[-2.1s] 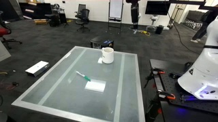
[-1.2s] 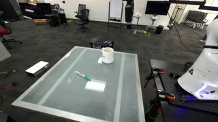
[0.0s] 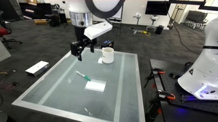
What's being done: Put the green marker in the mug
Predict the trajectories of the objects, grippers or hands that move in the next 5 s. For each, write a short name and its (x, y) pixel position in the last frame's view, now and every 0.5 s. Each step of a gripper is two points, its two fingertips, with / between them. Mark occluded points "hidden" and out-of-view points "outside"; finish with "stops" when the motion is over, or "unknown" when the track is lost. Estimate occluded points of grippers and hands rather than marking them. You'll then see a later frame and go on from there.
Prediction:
green marker: (83, 76) (83, 76) (83, 76) (83, 76) (83, 76) (84, 76) (83, 76) (83, 76) (84, 71) (84, 62) (84, 60)
gripper: (91, 52)/(80, 60) (88, 62)/(77, 69) (92, 69)/(81, 76) (92, 68)/(81, 75) (89, 68)/(79, 74) (88, 70)/(78, 76) (83, 74)/(79, 77) (82, 75)/(81, 76) (83, 70)/(82, 71) (83, 61)/(81, 62) (83, 61)/(82, 62)

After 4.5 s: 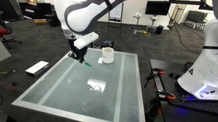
green marker: (84, 62) (84, 61) (83, 59) (84, 53) (85, 48) hidden hidden hidden hidden hidden hidden
gripper: (82, 62)/(81, 63) (83, 61)/(82, 62) (82, 57)/(81, 58) (83, 52)/(81, 52) (86, 45)/(85, 45) (96, 40)/(94, 40) (99, 40)/(97, 39) (103, 35)/(101, 34) (109, 33)/(108, 32) (112, 36)/(111, 36) (114, 41)/(112, 40)

